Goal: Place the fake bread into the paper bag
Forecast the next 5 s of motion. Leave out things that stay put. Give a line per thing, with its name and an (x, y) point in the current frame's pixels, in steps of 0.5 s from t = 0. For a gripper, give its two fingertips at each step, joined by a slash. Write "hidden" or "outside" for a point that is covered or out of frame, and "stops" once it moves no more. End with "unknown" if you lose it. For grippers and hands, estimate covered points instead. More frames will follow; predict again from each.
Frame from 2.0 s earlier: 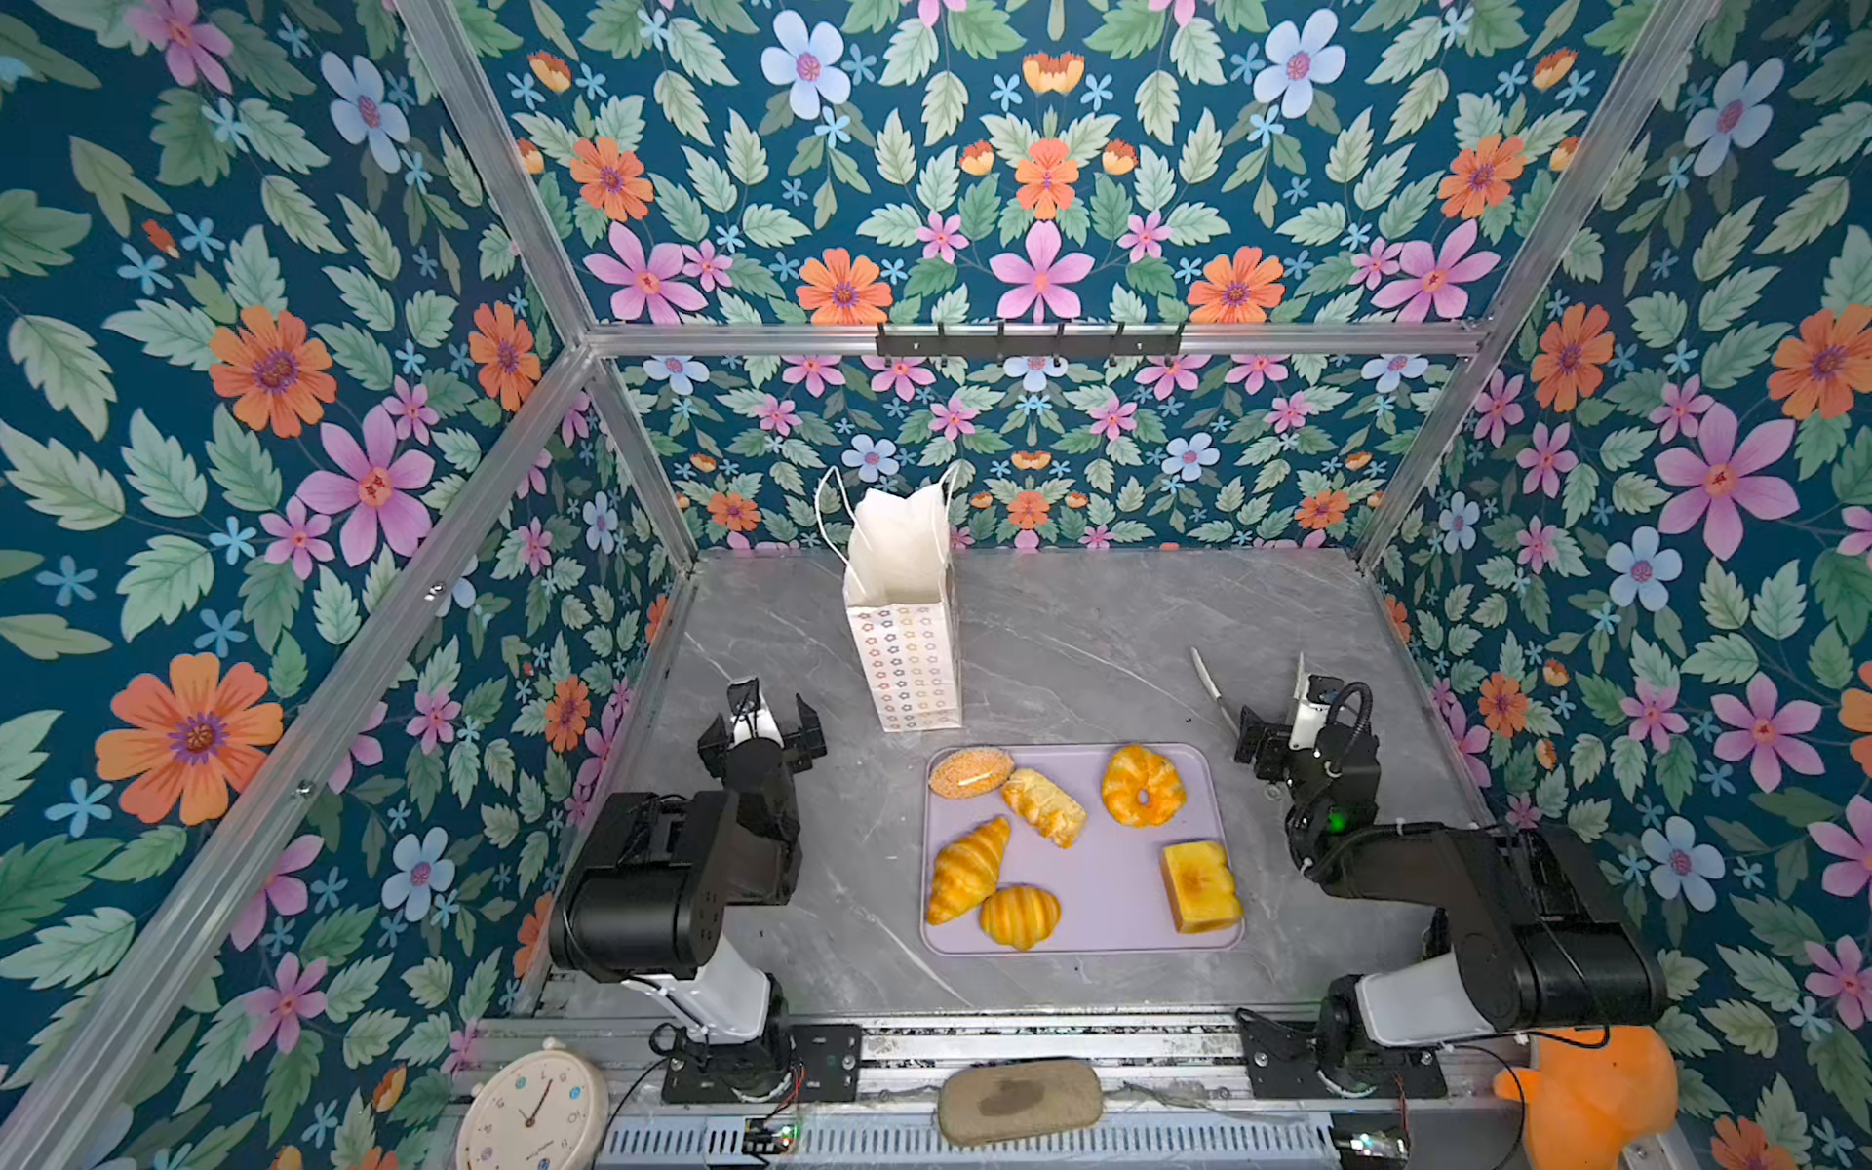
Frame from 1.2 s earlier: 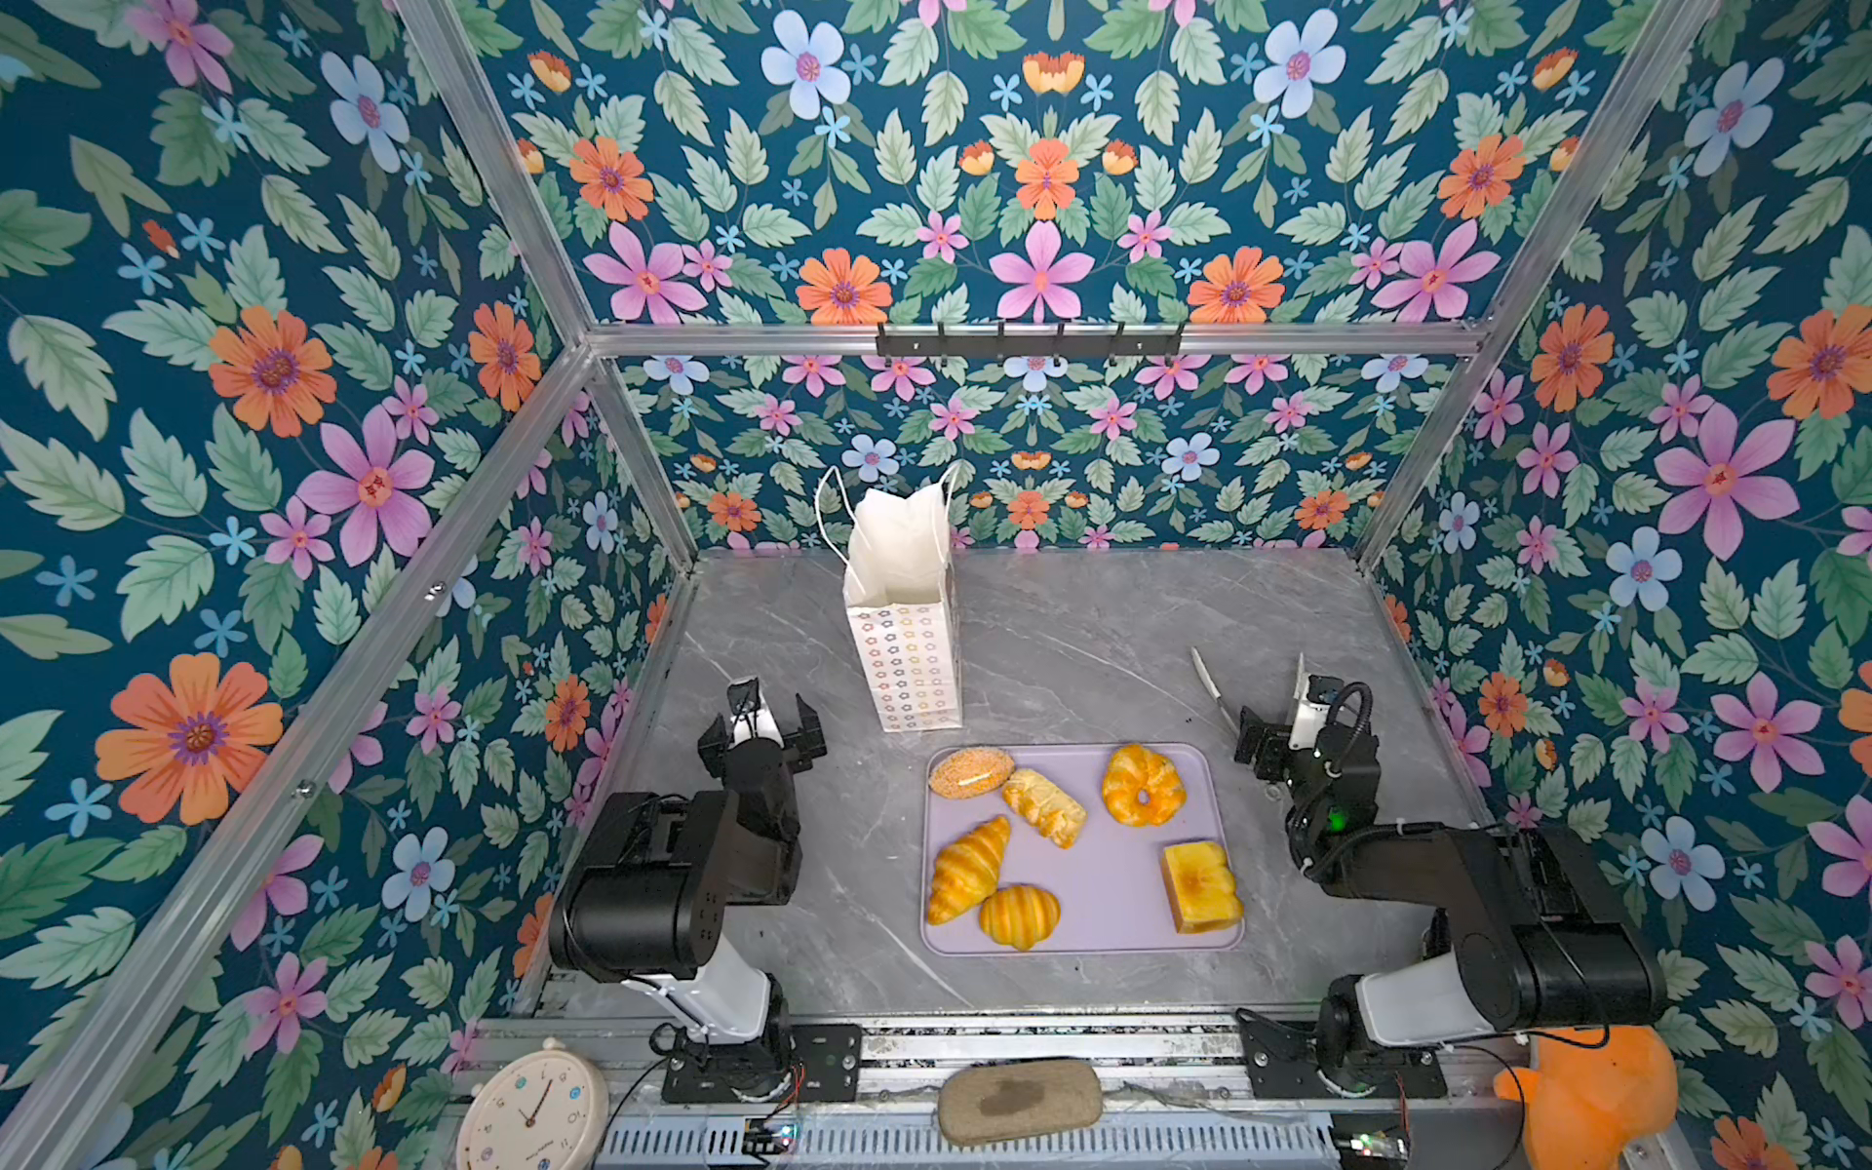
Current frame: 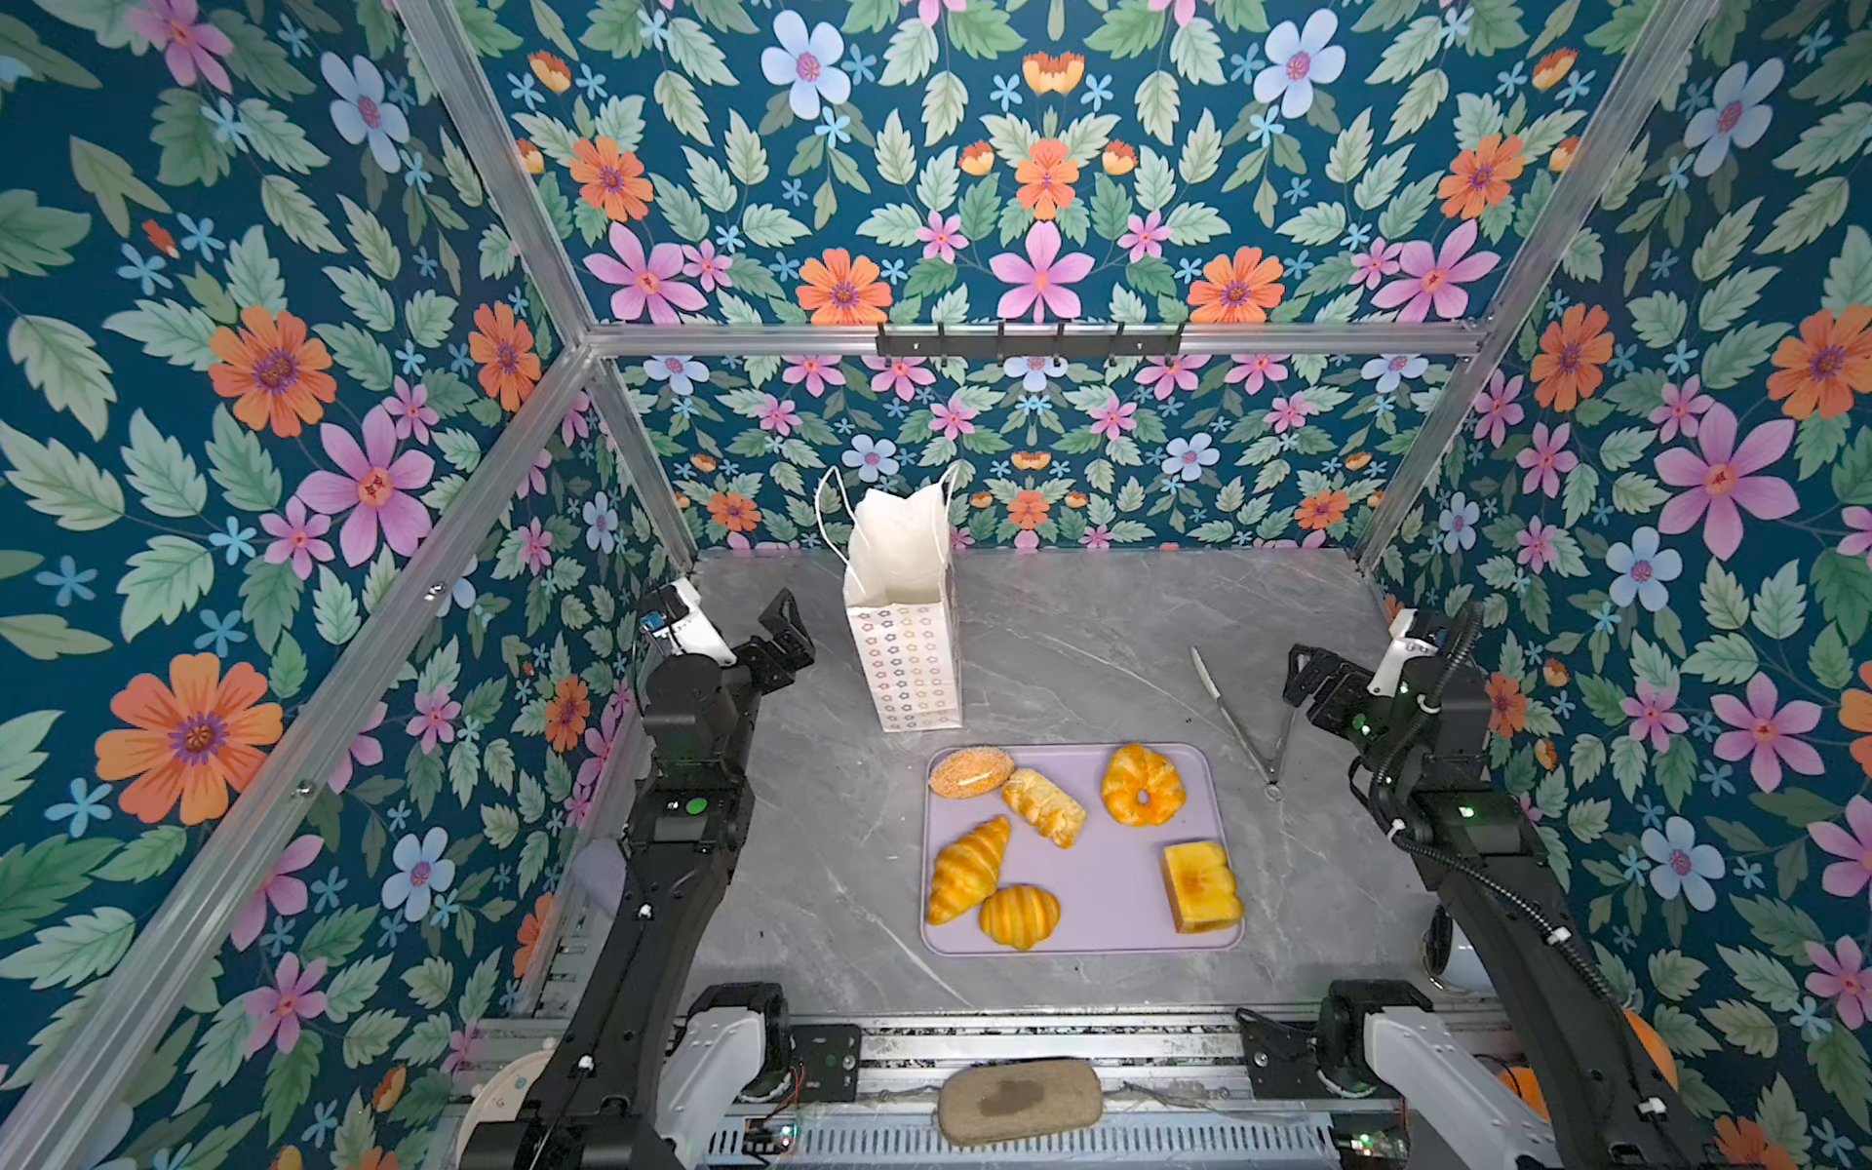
white paper bag: (904, 608) (904, 608) (902, 608) (896, 608) (886, 615) (857, 649) (848, 667) stops
robot's left gripper: (715, 623)/(783, 593) (861, 588)/(931, 593) (796, 579)/(858, 566) (819, 589)/(858, 581) (813, 599)/(813, 599) (795, 636)/(795, 636) (799, 659)/(799, 659) (766, 626)/(819, 623) (787, 581)/(844, 584) (928, 565)/(975, 583) (961, 558)/(1009, 580)
robot's right gripper: (1294, 651)/(1362, 683) (1276, 712)/(1348, 743) (1258, 721)/(1327, 751) (1250, 716)/(1316, 745) (1245, 717)/(1309, 746) (1239, 722)/(1302, 750) (1235, 727)/(1295, 756) (1232, 739)/(1295, 767) (1237, 742)/(1305, 765) (1237, 737)/(1305, 752) (1236, 736)/(1303, 746)

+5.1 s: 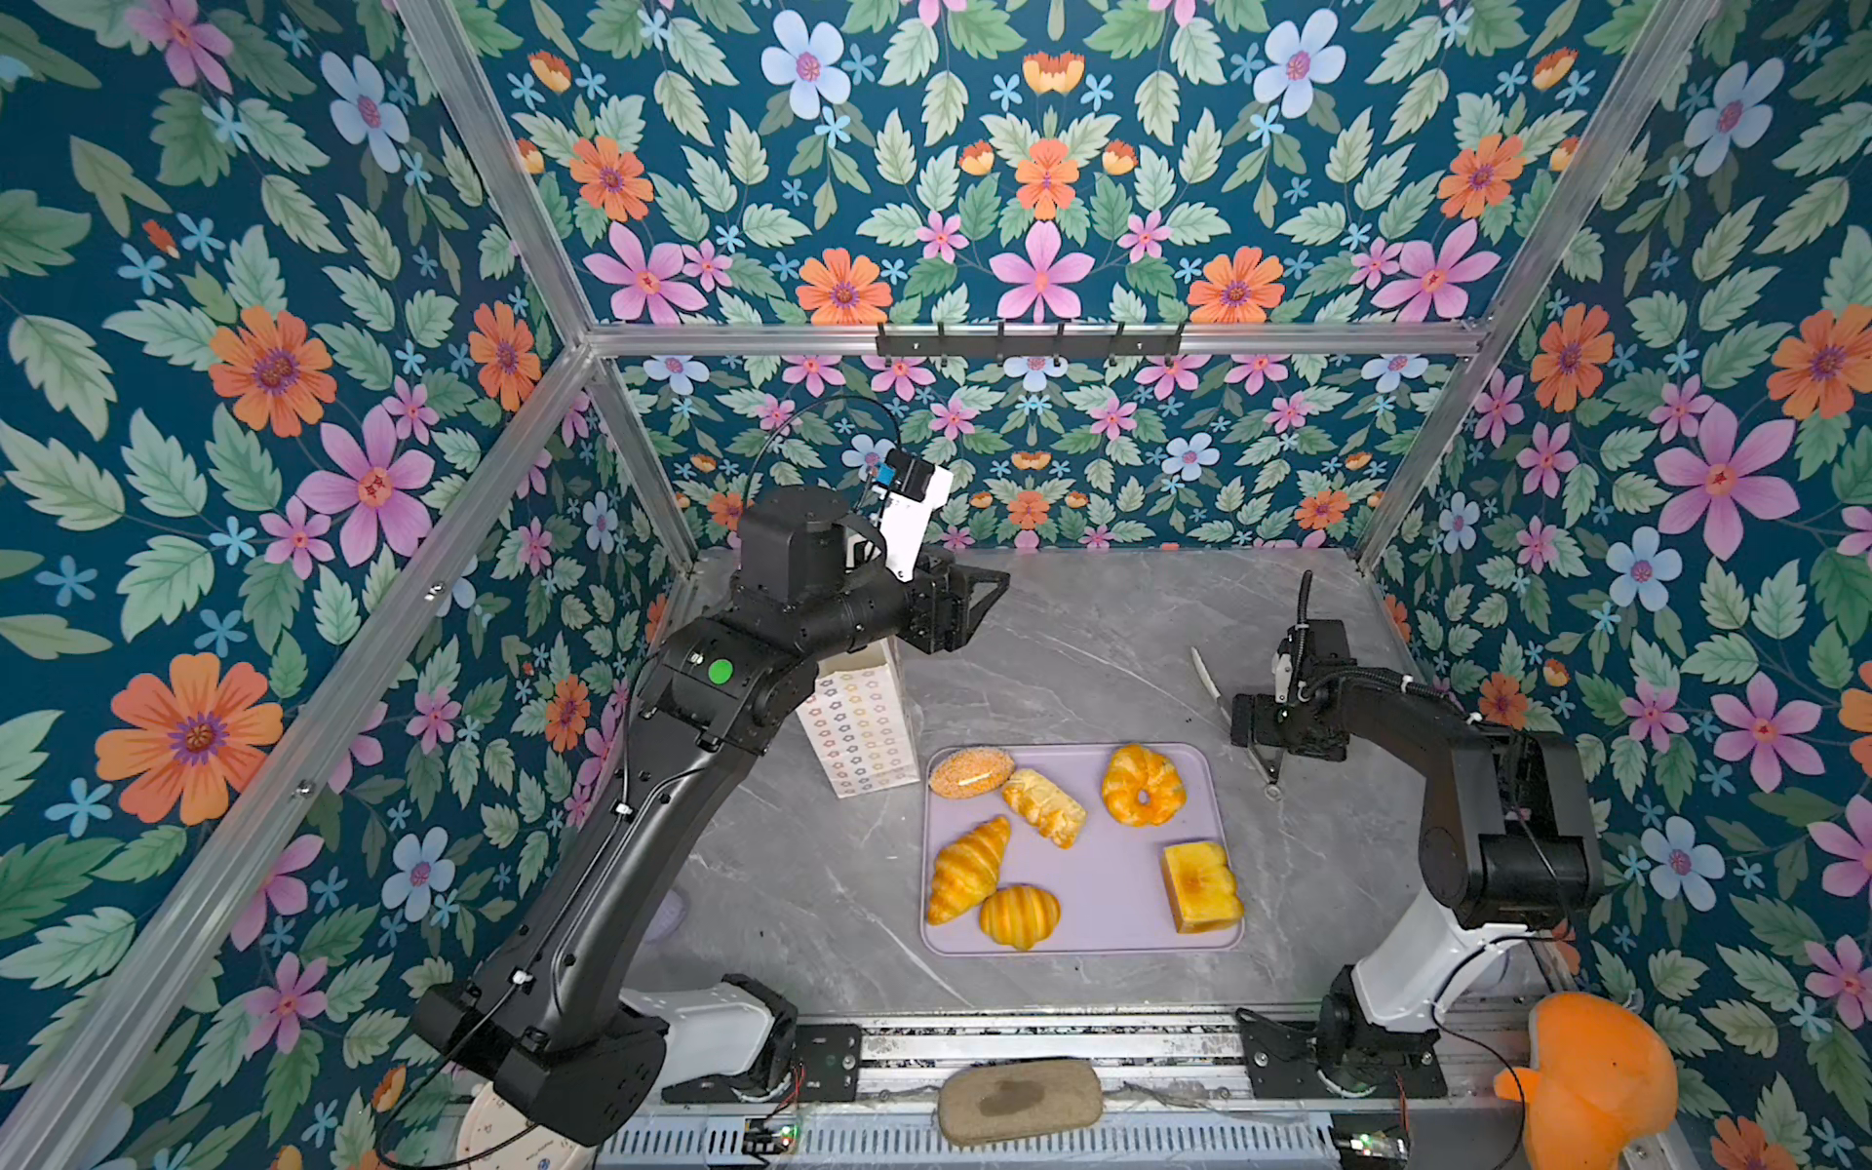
metal tongs with white tips: (1261, 711) (1261, 706) (1264, 697) (1267, 690) (1264, 697) (1261, 707) (1258, 720) (1252, 725) (1221, 686) (1141, 709) (1116, 741)
robot's left gripper: (959, 557)/(1007, 579) (967, 561)/(1014, 582) (970, 558)/(1015, 579) (969, 559)/(1013, 581) (968, 561)/(1013, 581) (969, 561)/(1013, 582) (975, 561)/(1018, 582) (982, 563)/(1024, 583) (1022, 582)/(1061, 614) (1074, 649)/(1093, 716) (1086, 693)/(1081, 742)
robot's right gripper: (1235, 735)/(1302, 745) (1229, 724)/(1294, 733) (1233, 711)/(1293, 719) (1242, 711)/(1288, 717) (1243, 716)/(1281, 721) (1249, 718)/(1278, 722) (1243, 732)/(1261, 735) (1239, 730)/(1253, 733) (1205, 679)/(1215, 681) (1119, 717)/(1125, 716) (1105, 744)/(1110, 743)

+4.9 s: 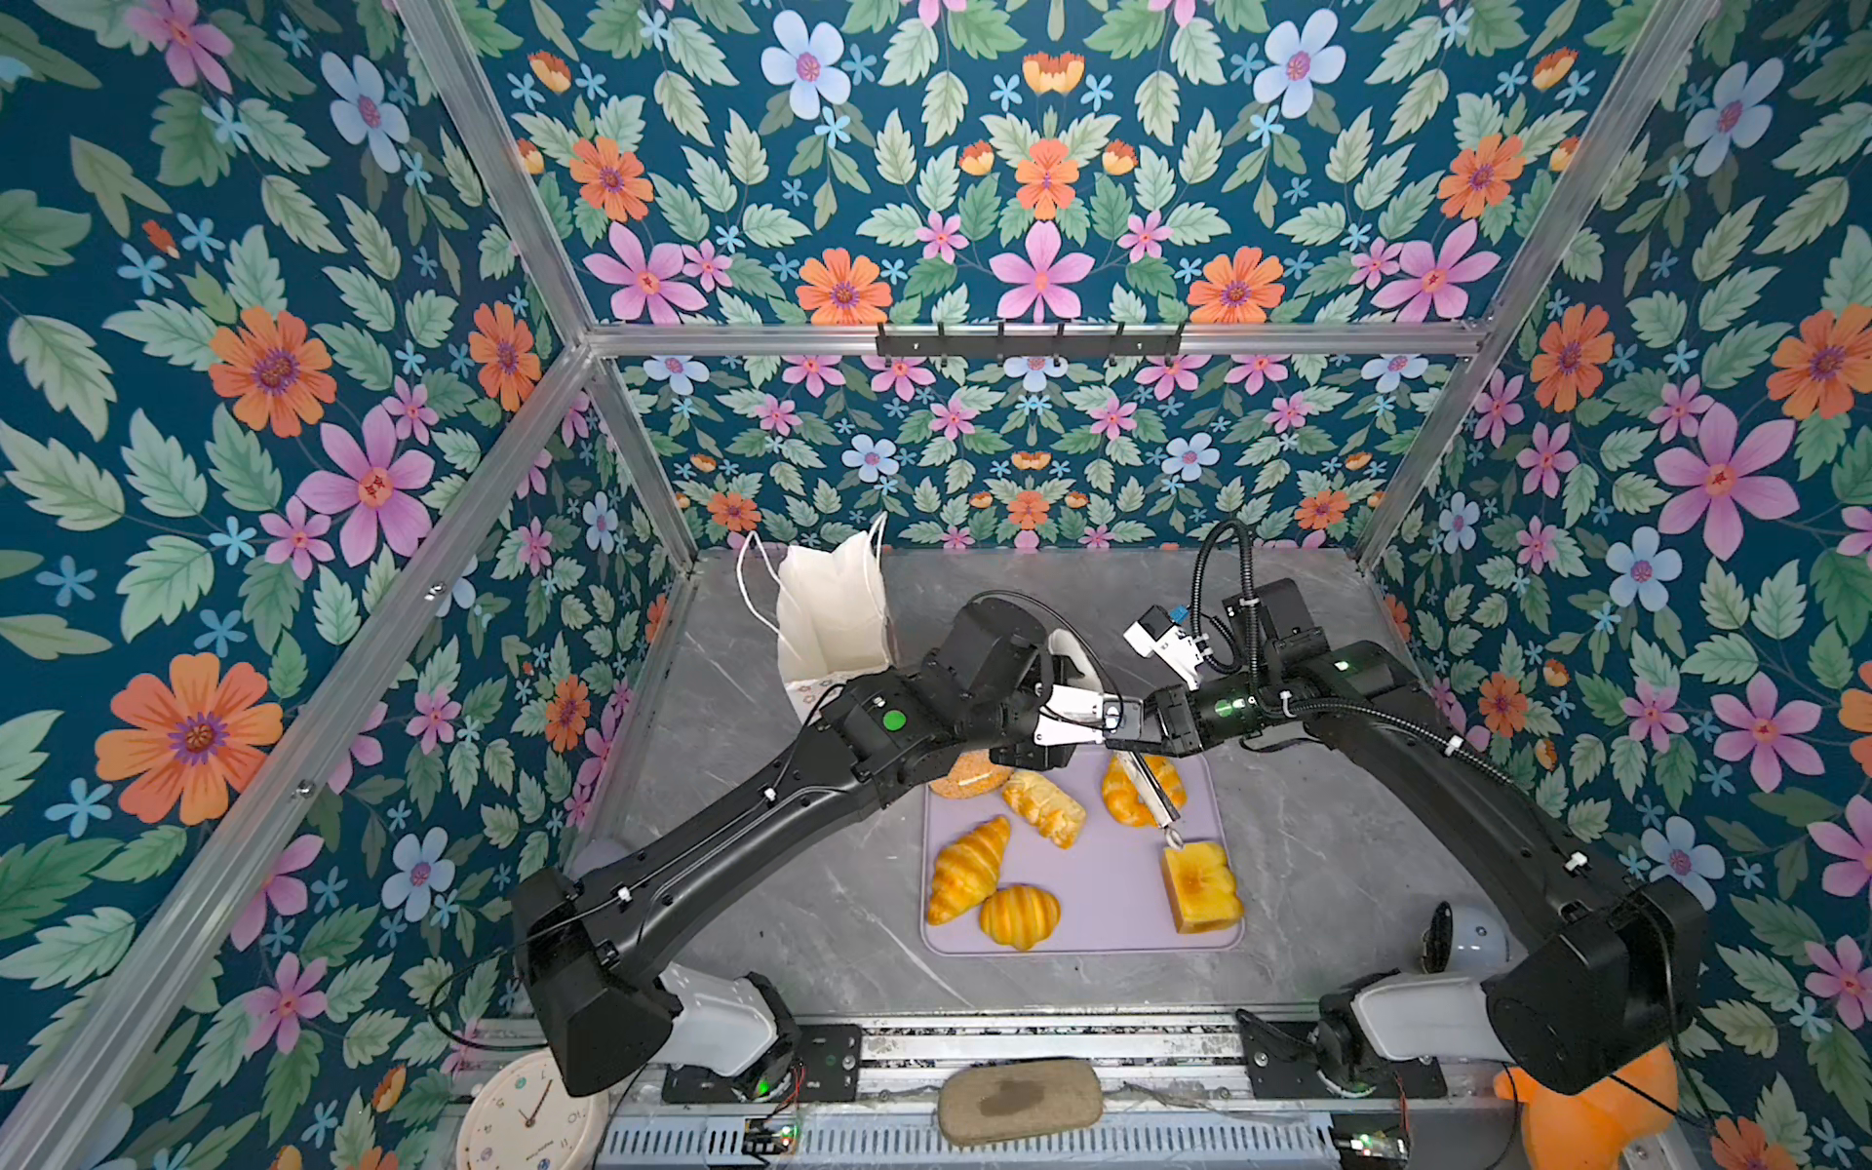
metal tongs with white tips: (1117, 737) (1112, 755) (1112, 755) (1112, 755) (1118, 752) (1124, 750) (1136, 742) (1157, 726) (1175, 713) (1164, 706) (1140, 713)
robot's left gripper: (1083, 680)/(1081, 732) (1088, 705)/(1079, 744) (1099, 710)/(1086, 748) (1099, 719)/(1089, 744) (1091, 730)/(1087, 741) (1092, 726)/(1089, 738) (1097, 724)/(1096, 736) (1102, 722)/(1102, 735) (1091, 704)/(1094, 716) (1088, 700)/(1091, 712) (1073, 704)/(1074, 716)
robot's right gripper: (1106, 740)/(1112, 739) (1101, 755)/(1107, 754) (1098, 757)/(1103, 756) (1098, 760)/(1103, 759) (1101, 759)/(1108, 757) (1109, 758)/(1120, 751) (1124, 748)/(1148, 732) (1150, 715)/(1184, 696) (1178, 719)/(1223, 704) (1170, 699)/(1216, 678) (1156, 703)/(1203, 688)

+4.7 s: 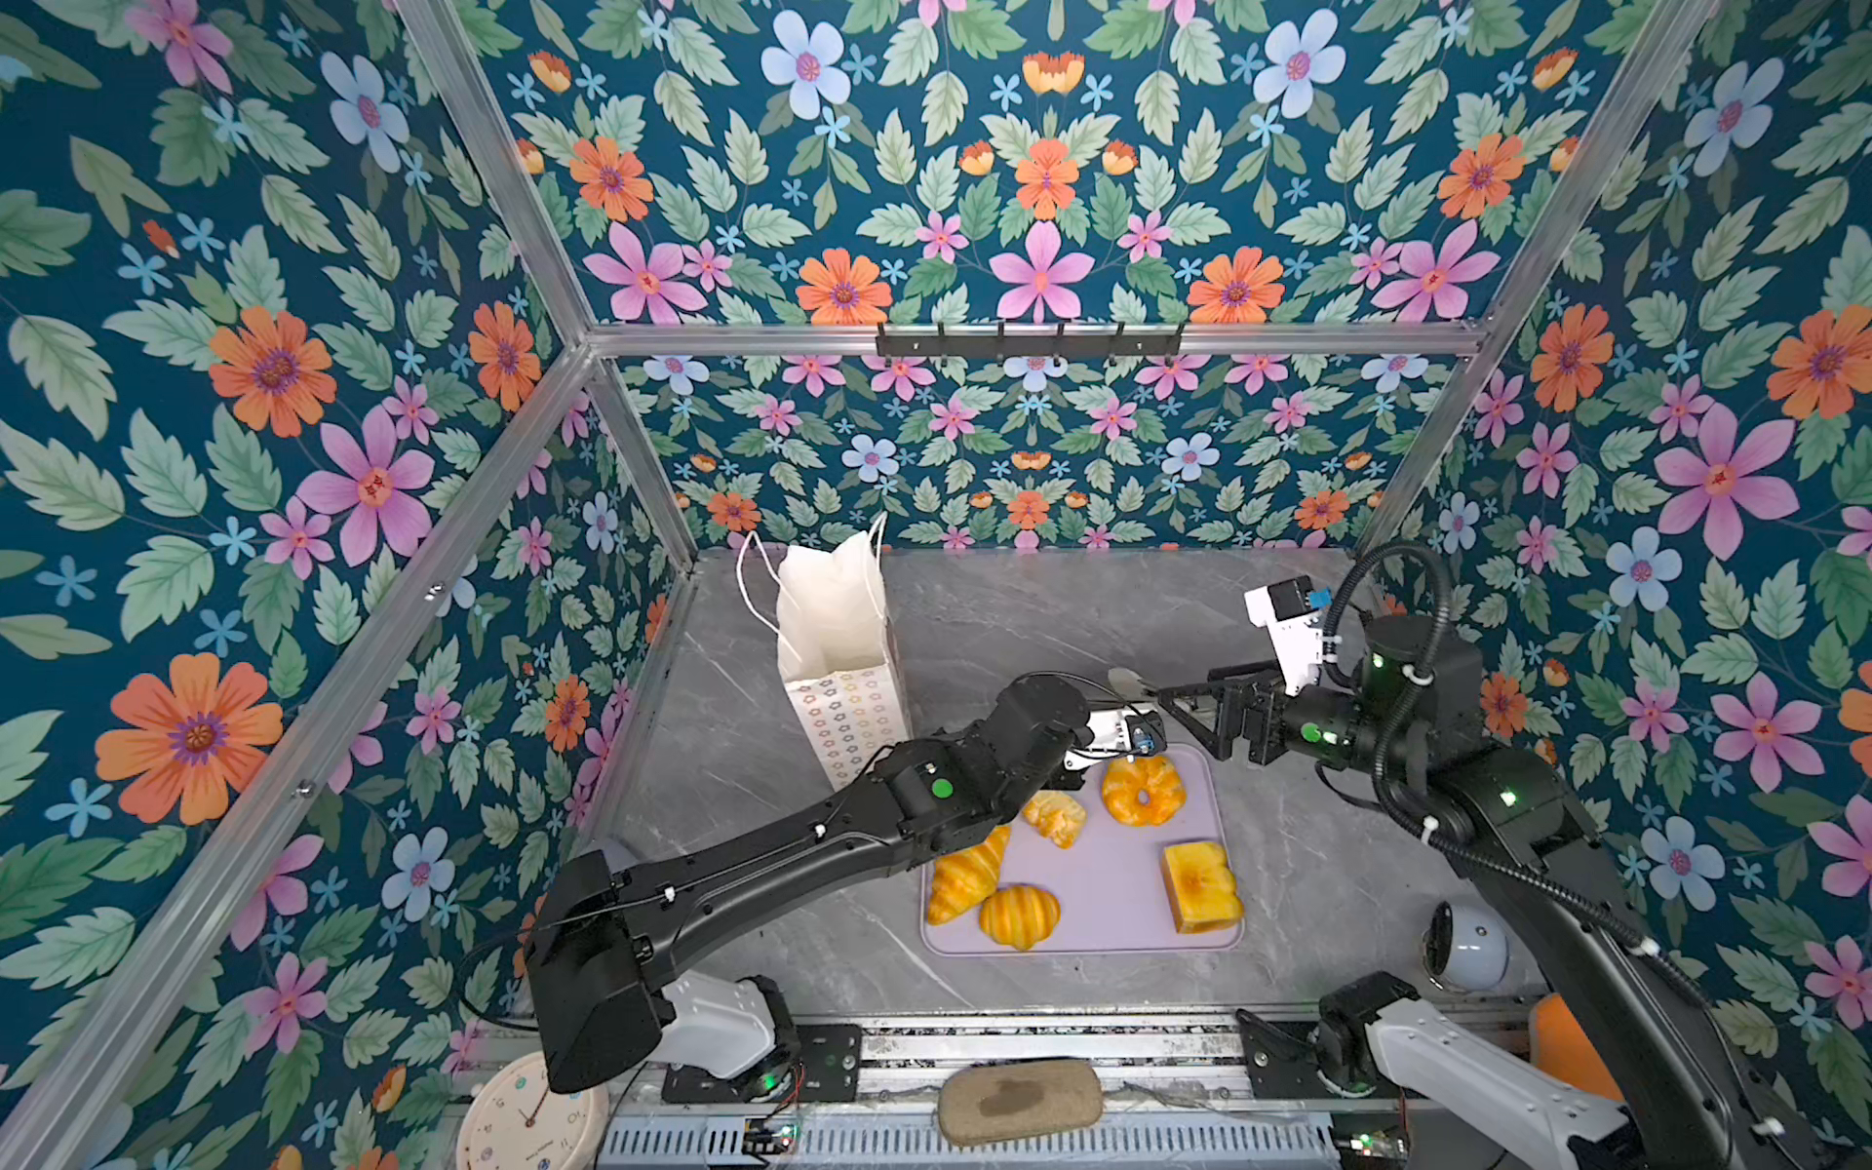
metal tongs with white tips: (1152, 702) (1129, 723) (1126, 734) stops
robot's left gripper: (1076, 695)/(1078, 706) (1072, 707)/(1072, 718) (1082, 712)/(1081, 724) (1102, 721)/(1100, 733) (1101, 727)/(1099, 739) (1095, 736)/(1093, 748) (1112, 736)/(1111, 747) stops
robot's right gripper: (1161, 693)/(1206, 676) (1155, 727)/(1201, 718) (1136, 759)/(1178, 752) (1127, 766)/(1167, 759) (1125, 774)/(1149, 769) (1121, 780)/(1144, 776) (1114, 769)/(1135, 768) (1121, 765)/(1143, 760) (1129, 773)/(1155, 762) (1138, 753)/(1175, 743) (1124, 753)/(1161, 746)

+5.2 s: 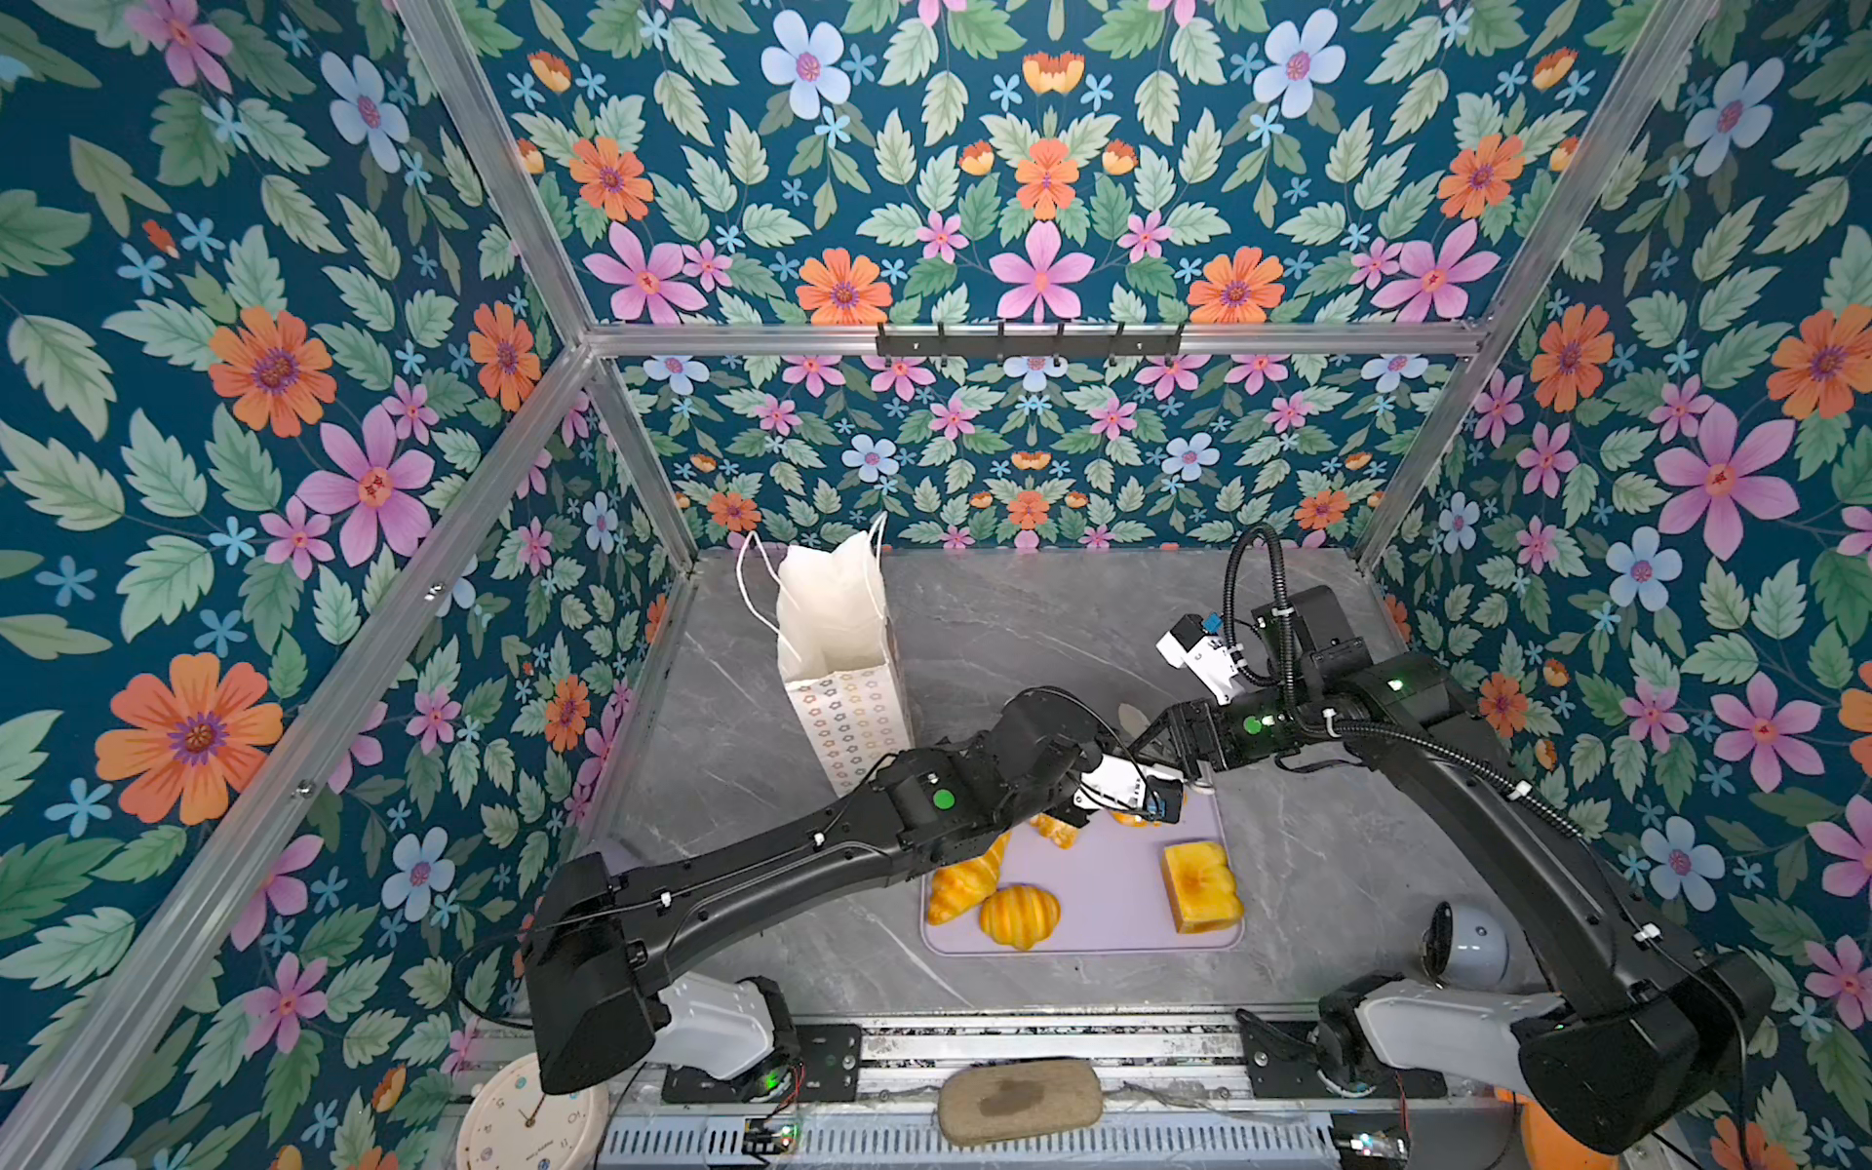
robot's left gripper: (1115, 735)/(1114, 747) (1115, 742)/(1113, 753) (1116, 741)/(1115, 752) (1115, 744)/(1113, 755) (1097, 724)/(1097, 759) (1093, 733)/(1094, 761) (1093, 751)/(1092, 765) (1090, 751)/(1089, 764) (1086, 749)/(1083, 763) (1062, 721)/(1067, 766) (940, 639)/(988, 676)
robot's right gripper: (1123, 757)/(1161, 749) (1120, 772)/(1156, 763) (1117, 766)/(1131, 764) (1119, 767)/(1130, 765) (1113, 774)/(1120, 773) (1114, 777)/(1120, 775) (1114, 783)/(1123, 780) (1113, 784)/(1120, 782) (1108, 796)/(1113, 795) (1127, 798)/(1135, 795) (1157, 811)/(1171, 805)

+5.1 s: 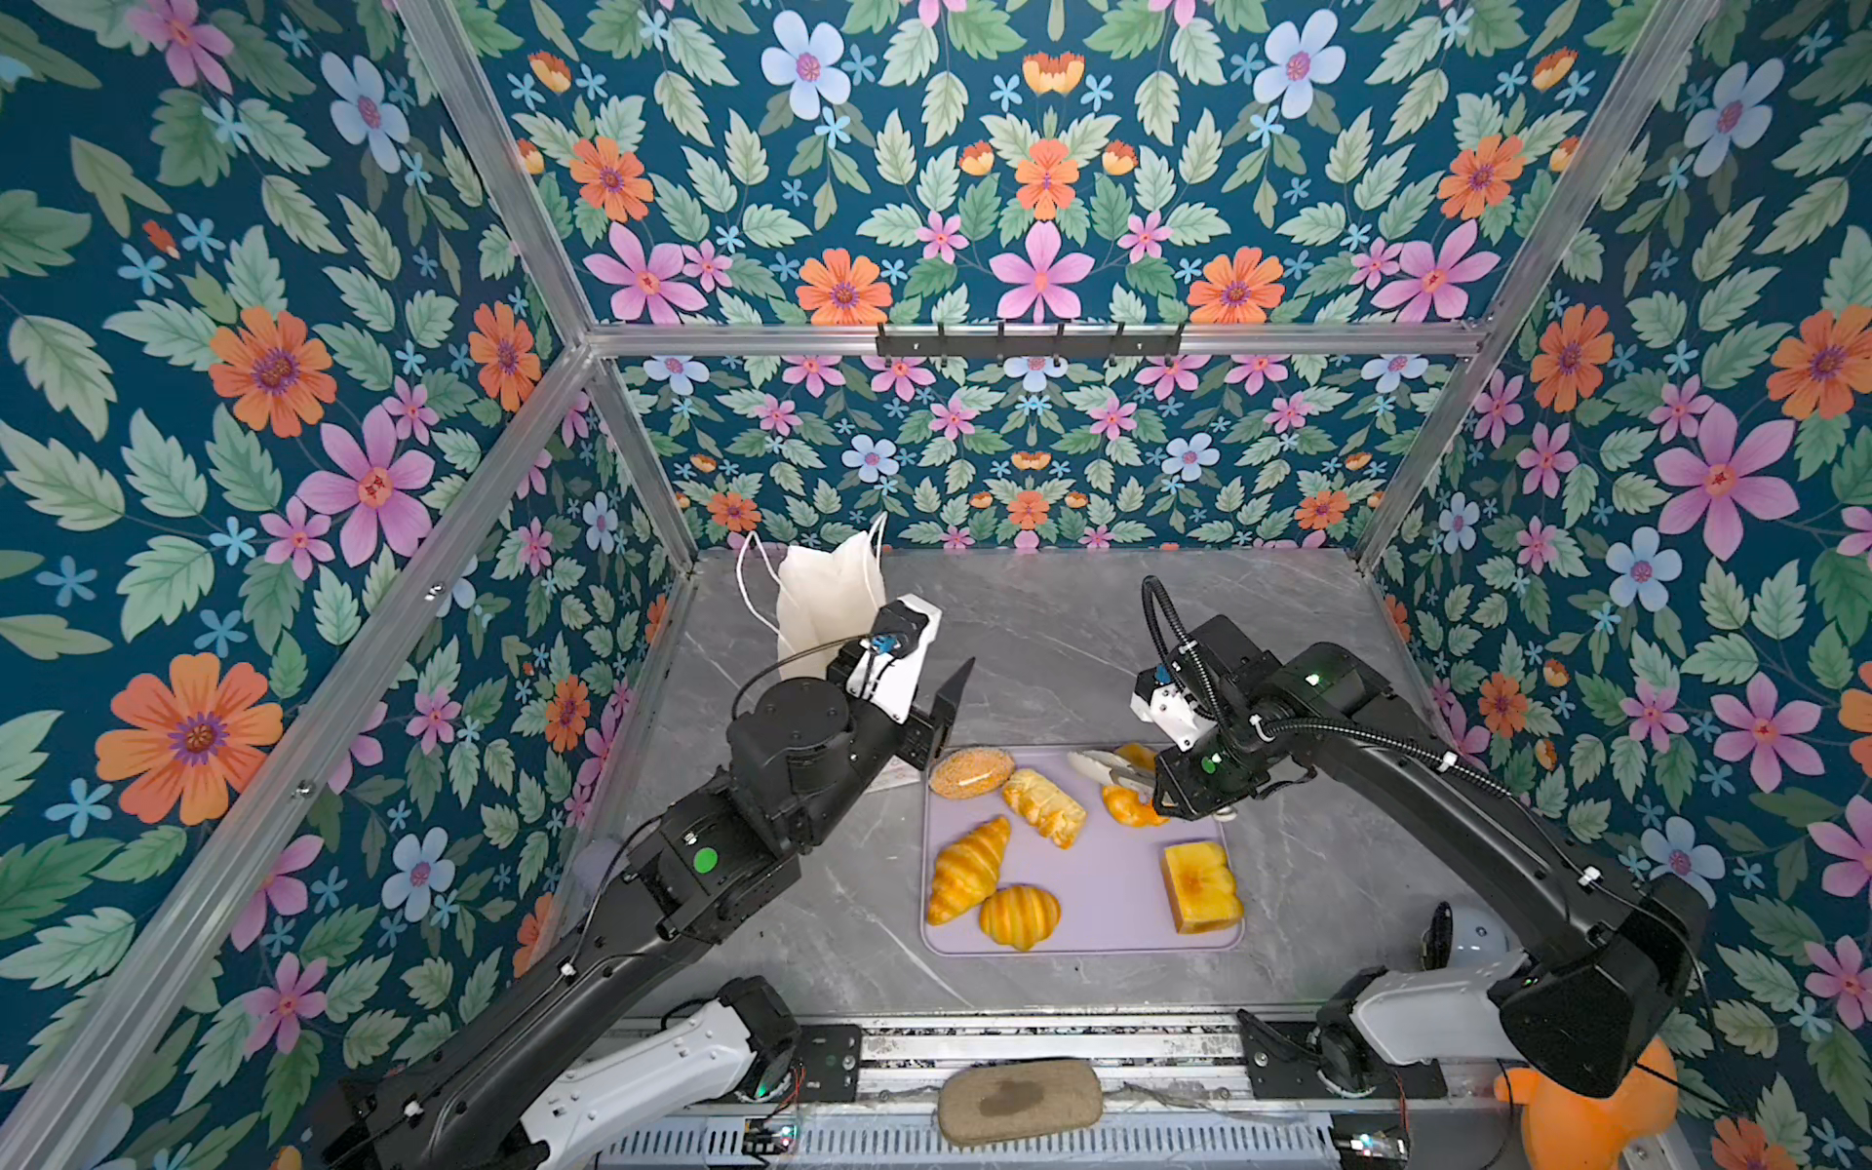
metal tongs with white tips: (1141, 778) (1091, 787) (1082, 800) (1082, 804) (1076, 780) (1062, 717) (982, 656) (910, 620) (882, 612) stops
pale flaky bread roll: (1044, 804) (1044, 804) (1044, 804) (1043, 804) (1032, 774) (1008, 699) (921, 630) (844, 587) (820, 574) (830, 576) (837, 588)
robot's left gripper: (914, 628)/(968, 658) (821, 614)/(888, 624) (826, 627)/(890, 639) (836, 631)/(898, 643) (843, 632)/(903, 643) (778, 604)/(832, 600) (732, 638)/(778, 623) (766, 646)/(804, 634) stops
robot's right gripper: (1156, 809)/(1174, 801) (1125, 813)/(1151, 795) (1124, 825)/(1149, 804) (1115, 829)/(1137, 809) (1114, 821)/(1130, 808) (1104, 757)/(1120, 745) (1046, 683)/(1061, 671) (961, 670)/(975, 660) (916, 640)/(931, 631) (912, 642)/(930, 634) (914, 662)/(931, 653)

